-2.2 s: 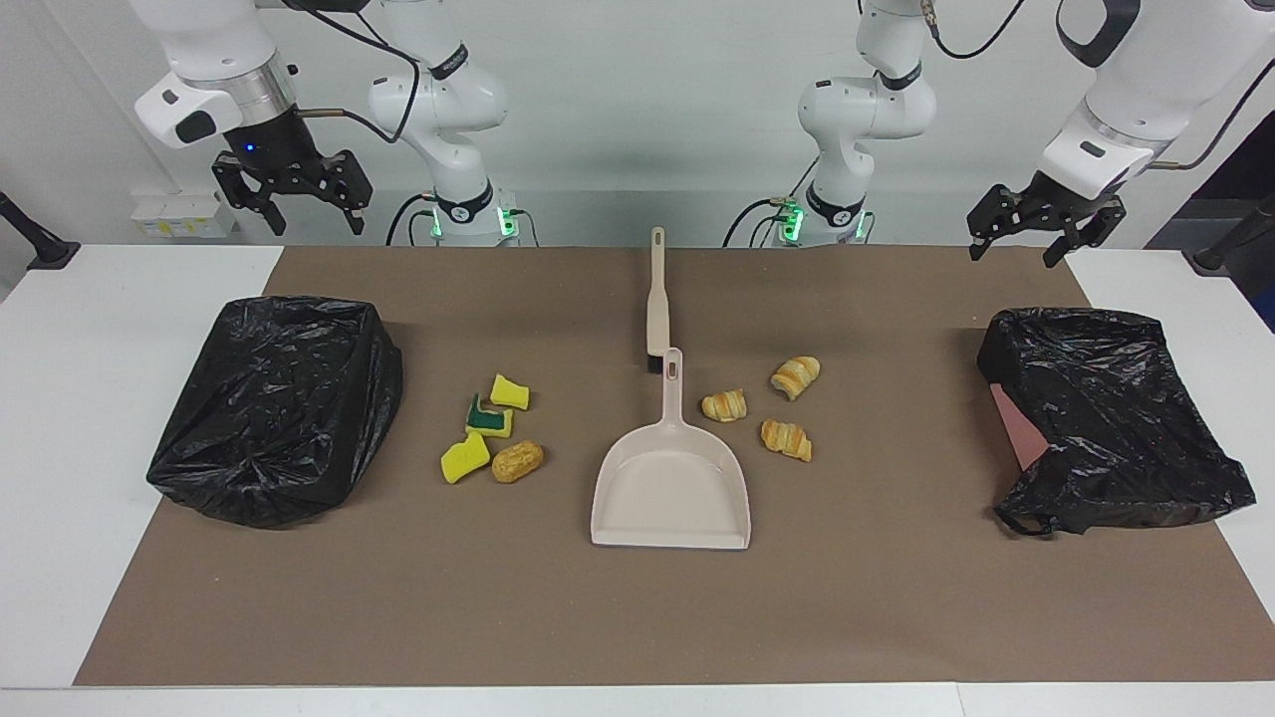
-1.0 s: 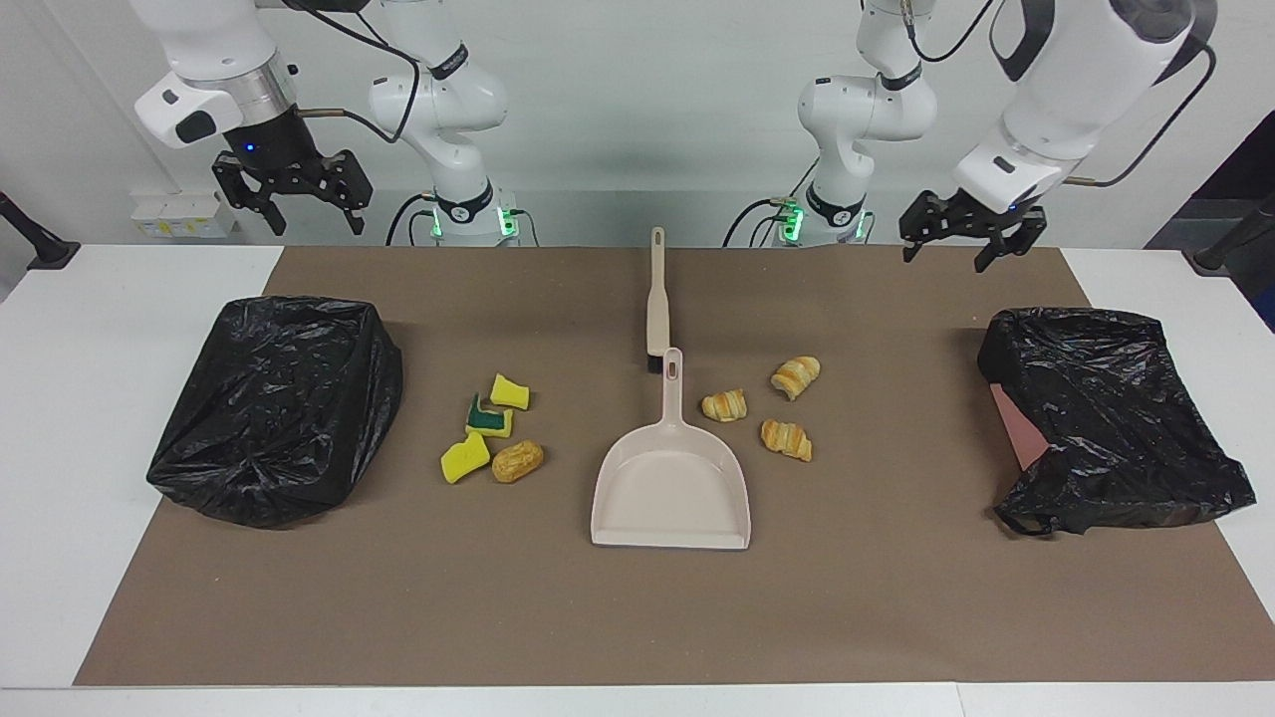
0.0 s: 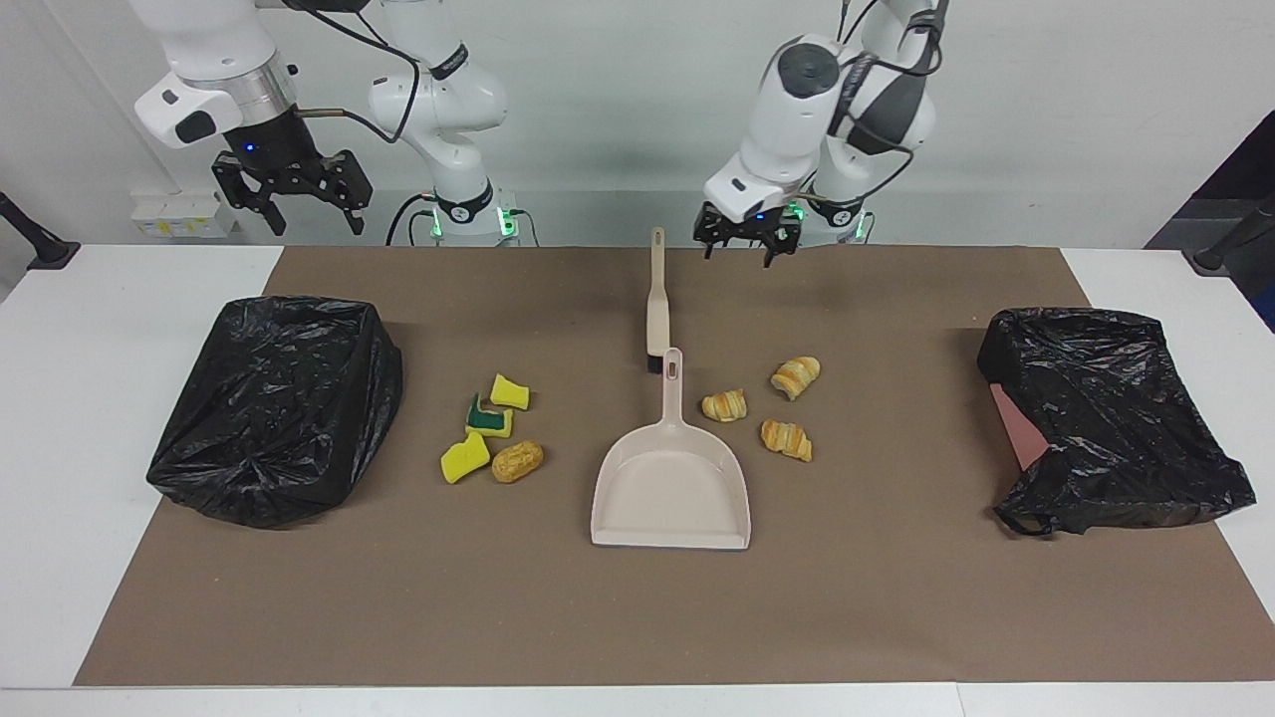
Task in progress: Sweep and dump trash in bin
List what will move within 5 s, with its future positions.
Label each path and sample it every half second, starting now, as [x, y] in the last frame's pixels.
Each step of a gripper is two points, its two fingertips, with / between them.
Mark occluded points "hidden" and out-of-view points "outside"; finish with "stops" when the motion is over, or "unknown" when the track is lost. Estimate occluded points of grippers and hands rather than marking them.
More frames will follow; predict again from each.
beige hand brush: [657, 305] [657, 305] [657, 305] [657, 305] [671, 305] [743, 292] [828, 320] [897, 335] [906, 347] [898, 361] [887, 369]
robot's left gripper: [710, 256]/[764, 264] [648, 260]/[696, 268] [633, 274]/[679, 280] [637, 279]/[669, 282] [667, 277]/[680, 279] [728, 253]/[742, 254] [813, 280]/[828, 281] [878, 301]/[893, 302] [886, 315]/[901, 316] [872, 339]/[886, 340] [863, 343]/[877, 344]
robot's right gripper: [283, 229]/[356, 229] [283, 229]/[356, 229] [283, 229]/[356, 229] [283, 229]/[356, 229] [283, 229]/[356, 229] [283, 229]/[356, 229] [283, 229]/[356, 229] [283, 229]/[356, 229] [283, 229]/[356, 229] [379, 248]/[450, 243] [553, 324]/[615, 325]

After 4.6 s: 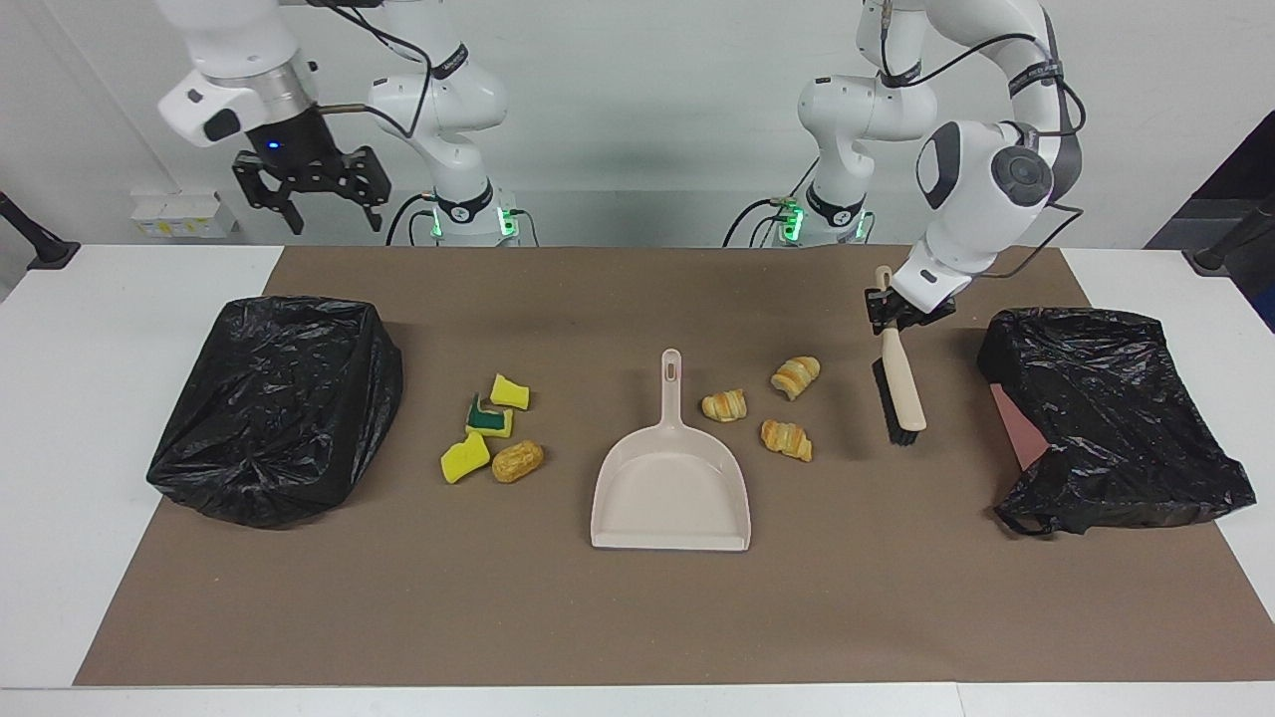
beige dustpan: [671, 478] [671, 478] [671, 478] [671, 478] [669, 481] [661, 457] [647, 397] [643, 378] stops
beige hand brush: [896, 363] [886, 369] [878, 374] [875, 372] [875, 372] [875, 372] [862, 379] [832, 394] [786, 387] [721, 364] [712, 352]
striped croissant: [723, 406] [723, 406] [723, 406] [723, 406] [723, 406] [723, 406] [723, 406] [723, 406] [717, 401] [671, 366] [663, 359]
striped croissant: [787, 438] [787, 438] [787, 438] [787, 438] [787, 438] [787, 438] [787, 438] [785, 437] [754, 425] [689, 400] [670, 399]
robot's left gripper: [871, 341]/[885, 342] [863, 343]/[877, 344] [861, 343]/[875, 344] [859, 342]/[874, 343] [858, 343]/[873, 344] [858, 343]/[872, 344] [844, 352]/[858, 353] [820, 366]/[834, 368] [761, 352]/[775, 356] [694, 327]/[707, 331] [747, 314]/[761, 314]
robot's right gripper: [401, 255]/[472, 250] [569, 332]/[630, 333] [646, 375]/[701, 375] [646, 392]/[698, 392] [659, 398]/[677, 398] [624, 386]/[642, 380] [560, 333]/[569, 318] stops

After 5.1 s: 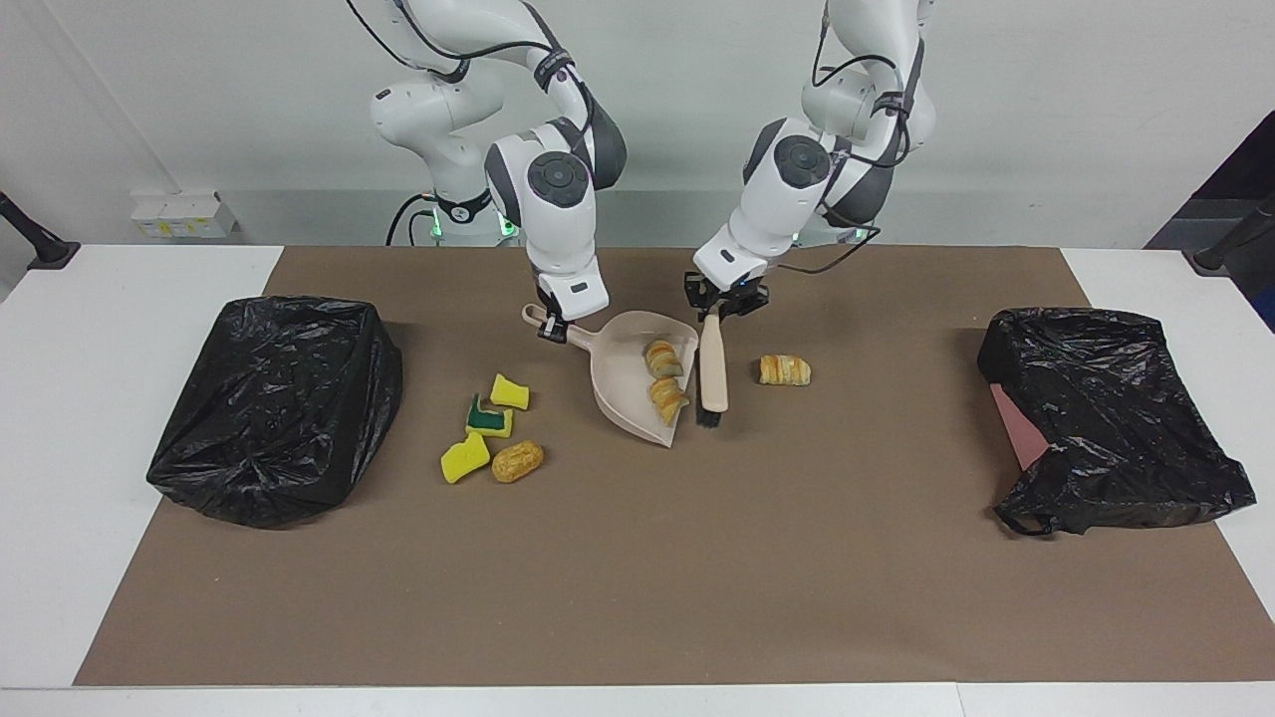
beige dustpan: [637, 370] [641, 374] [641, 374] [641, 374] [639, 376] [612, 378] [492, 372] [404, 367] [273, 347] [204, 327] [182, 319]
beige hand brush: [711, 351] [829, 339] [782, 348] [730, 338] [725, 334] [774, 337] [742, 319] [719, 309] [698, 299] [682, 292] [677, 291]
striped croissant: [661, 358] [667, 362] [667, 363] [642, 363] [623, 365] [594, 366] [477, 357] [391, 353] [265, 333] [239, 318] [284, 331]
striped croissant: [785, 370] [785, 370] [752, 372] [699, 368] [662, 367] [634, 371] [518, 366] [433, 361] [312, 342] [291, 325] [323, 321]
striped croissant: [667, 398] [675, 402] [675, 402] [675, 402] [671, 405] [639, 410] [513, 407] [422, 405] [297, 383] [295, 375] [322, 378]
robot's left gripper: [761, 314]/[775, 313] [807, 311]/[819, 309] [758, 324]/[770, 323] [683, 305]/[695, 307] [693, 308]/[706, 308] [757, 309]/[770, 309] [721, 290]/[734, 290] [677, 271]/[689, 271] [669, 269]/[687, 269] [681, 288]/[727, 285] [758, 311]/[808, 309]
robot's right gripper: [561, 344]/[567, 329] [566, 346]/[572, 332] [566, 346]/[572, 332] [566, 346]/[572, 332] [566, 346]/[572, 332] [536, 342]/[544, 328] [392, 320]/[406, 306] [209, 295]/[227, 283] [96, 273]/[113, 260] [79, 283]/[85, 267] [60, 284]/[62, 266]

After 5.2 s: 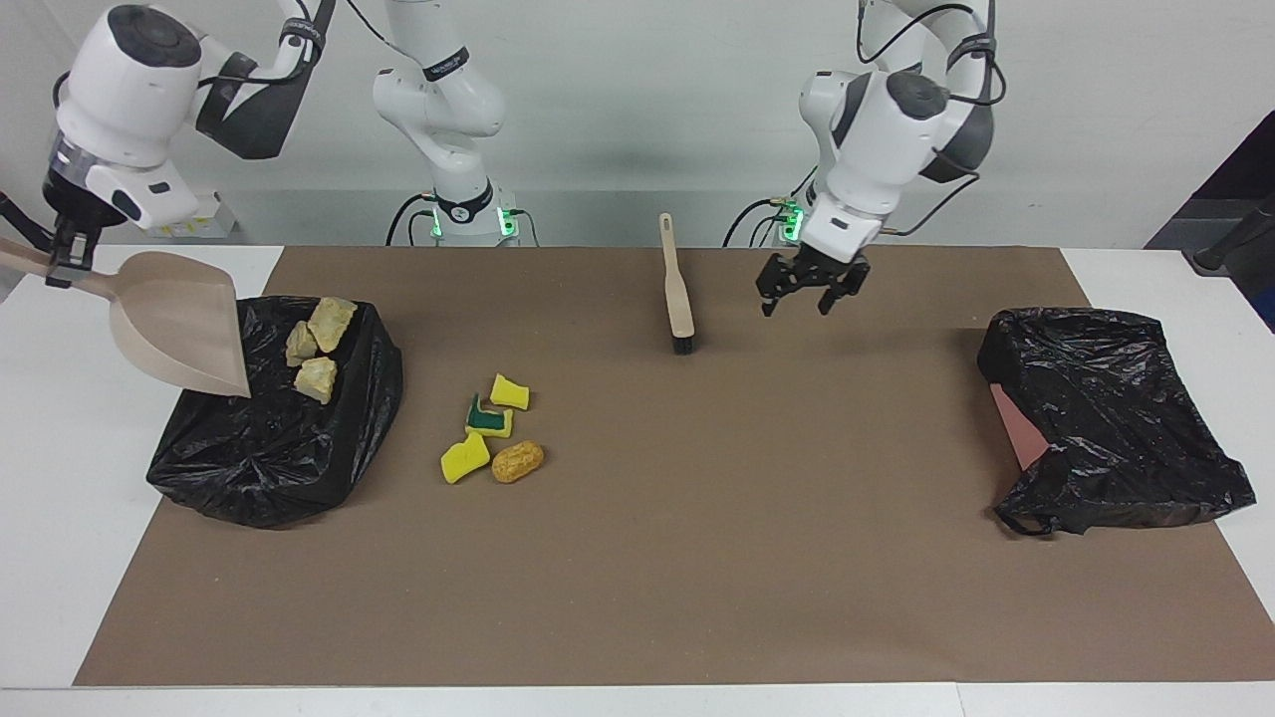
beige dustpan: [171, 319] [244, 317] [440, 371] [556, 412] [643, 458] [703, 498] [715, 507] stops
robot's left gripper: [798, 322]/[851, 322] [889, 319]/[948, 324] [979, 299]/[1041, 303] [998, 285]/[1067, 288] [996, 286]/[1065, 291] [985, 287]/[1054, 293] [973, 295]/[1042, 302] [910, 339]/[976, 347] [812, 377]/[874, 382] [722, 408]/[779, 409] [688, 418]/[734, 419]
robot's right gripper: [31, 263]/[36, 245] [186, 248]/[205, 236] [415, 281]/[436, 276] [587, 341]/[606, 341] [691, 390]/[710, 389] [693, 417]/[715, 416] [670, 393]/[725, 389] [651, 303]/[705, 300] [642, 253]/[690, 248] [645, 246]/[689, 240] [651, 245]/[681, 241]

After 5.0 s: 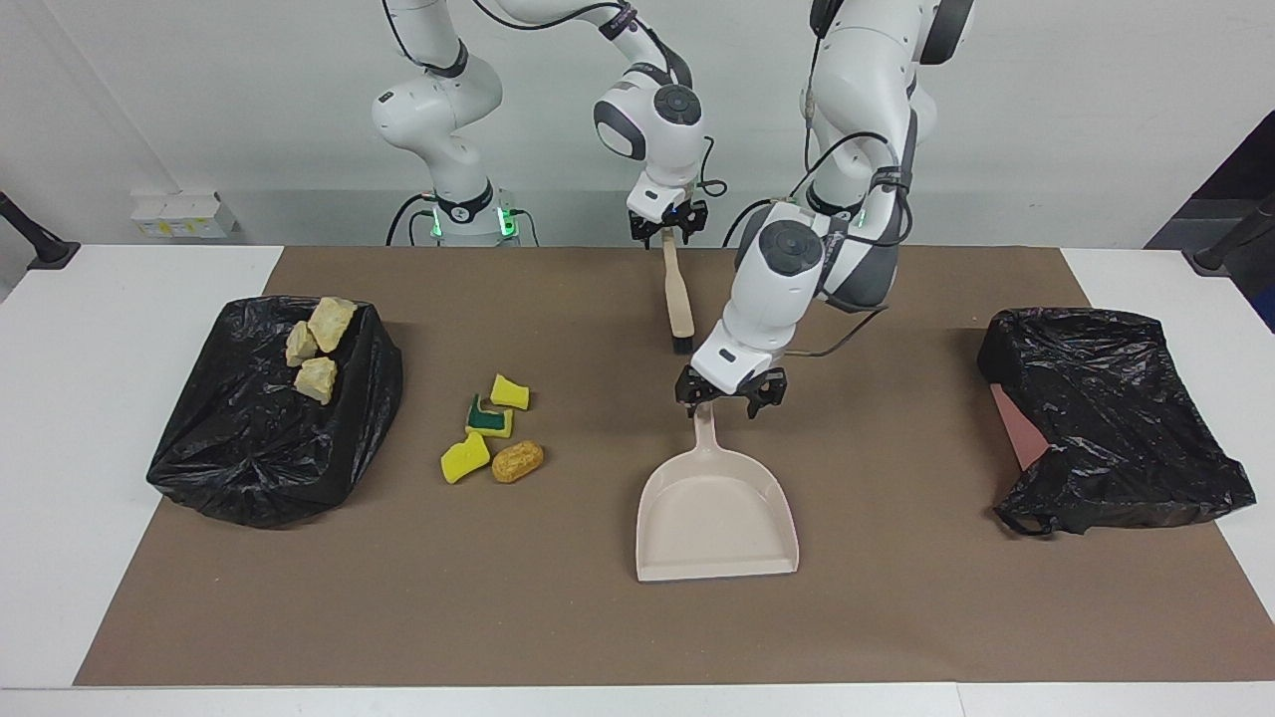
beige dustpan: [715, 508] [725, 506] [783, 502] [777, 462] [752, 415] [717, 390] [710, 377] [703, 374] [700, 374] [692, 370] [687, 366]
beige hand brush: [677, 291] [677, 287] [631, 281] [530, 334] [427, 399] [434, 434] [523, 410] [590, 382] [613, 349] [504, 327] [513, 330]
yellow sponge piece: [510, 392] [510, 392] [510, 392] [510, 392] [510, 392] [510, 392] [532, 368] [534, 356] stops
green and yellow sponge piece: [488, 418] [488, 418] [488, 418] [488, 418] [488, 418] [490, 416] [529, 387] [556, 373] [572, 368] stops
yellow sponge piece: [464, 458] [464, 458] [464, 458] [464, 458] [464, 458] [470, 454] [546, 413] [621, 385] [673, 355] [668, 350] [663, 347]
golden bread roll: [518, 462] [518, 462] [518, 462] [518, 462] [518, 462] [518, 462] [572, 447] [640, 418] [690, 391] [684, 386] [677, 382]
robot's left gripper: [687, 418]/[735, 419] [708, 422]/[727, 422] [781, 407]/[800, 411] [823, 379]/[841, 388] [804, 346]/[819, 357] [775, 331]/[787, 344] [772, 325]/[781, 337] [764, 325]/[774, 338] [763, 332]/[772, 345] stops
robot's right gripper: [651, 245]/[681, 241] [661, 244]/[673, 242] [620, 233]/[634, 232] [514, 287]/[528, 288] [406, 343]/[422, 342] [406, 379]/[422, 377] [495, 354]/[510, 351] [581, 321]/[594, 316] [599, 281]/[612, 276] [486, 262]/[501, 262] [491, 272]/[505, 272]

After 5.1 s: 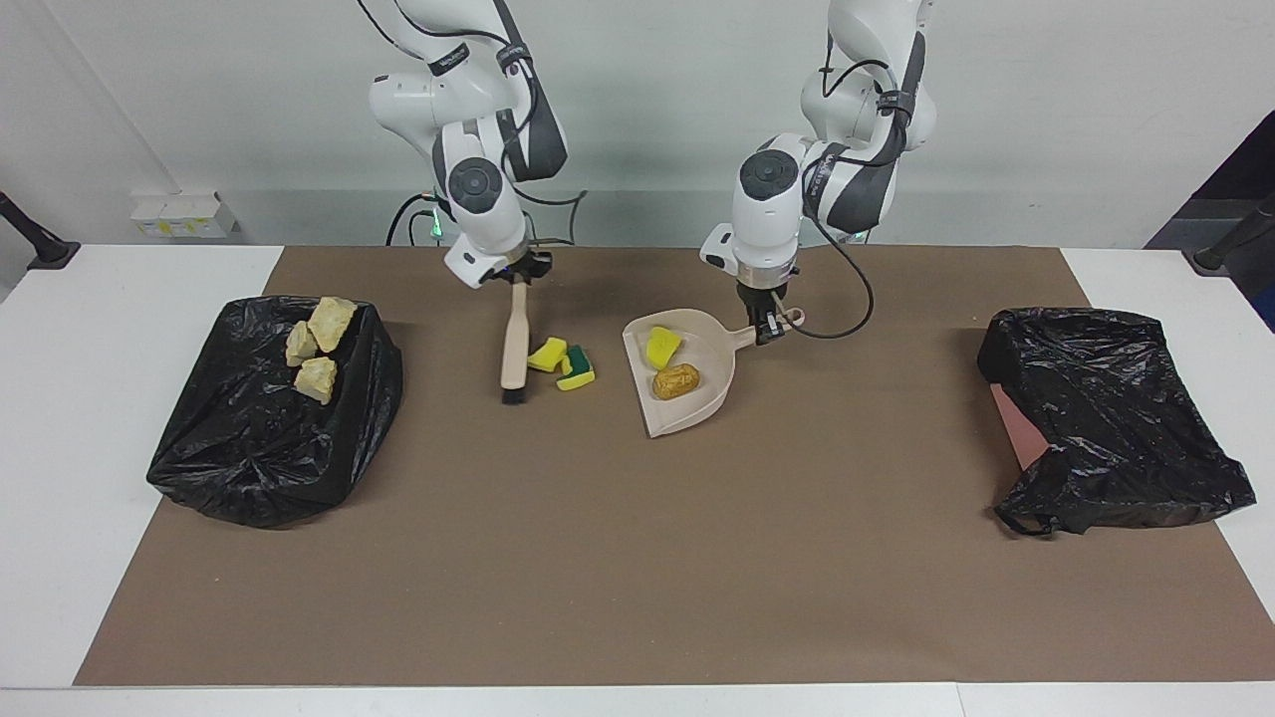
beige dustpan: [685, 364] [682, 363] [689, 366] [714, 377] [752, 377] [805, 371] [939, 358] [987, 358] [1135, 353] [1180, 372] [1195, 372]
beige hand brush: [516, 331] [602, 327] [623, 313] [589, 289] [590, 268] [611, 276] [642, 287] stops
yellow sponge piece: [546, 354] [632, 344] [670, 346] [682, 356] [719, 354] [771, 347] [901, 333] [945, 332] [1088, 329] [1123, 348] [1112, 354]
green and yellow sponge piece: [574, 368] [642, 364] [677, 370] [692, 384] [731, 384] [783, 379] [917, 366] [963, 366] [1106, 361] [1141, 380] [1124, 390]
yellow sponge piece: [661, 347] [673, 341] [692, 343] [712, 351] [751, 350] [802, 343] [933, 330] [979, 328] [1127, 321] [1168, 337] [1165, 347]
golden bread roll: [675, 380] [676, 381] [695, 392] [723, 403] [764, 404] [820, 400] [957, 390] [1005, 390] [1155, 381] [1184, 398] [1116, 432]
robot's left gripper: [755, 330]/[761, 344] [751, 329]/[757, 342] [753, 332]/[759, 345] [776, 347]/[783, 362] [838, 343]/[846, 359] [909, 336]/[918, 352] [1042, 326]/[1054, 343] [1176, 314]/[1189, 331] outside outside outside
robot's right gripper: [516, 281]/[529, 280] [608, 278]/[621, 276] [618, 261]/[631, 257] [573, 234]/[587, 233] [585, 214]/[599, 214] [629, 229]/[642, 229] [631, 238]/[644, 237] [630, 241]/[648, 240] [610, 260]/[658, 259] [530, 309]/[586, 311] [389, 332]/[453, 336]

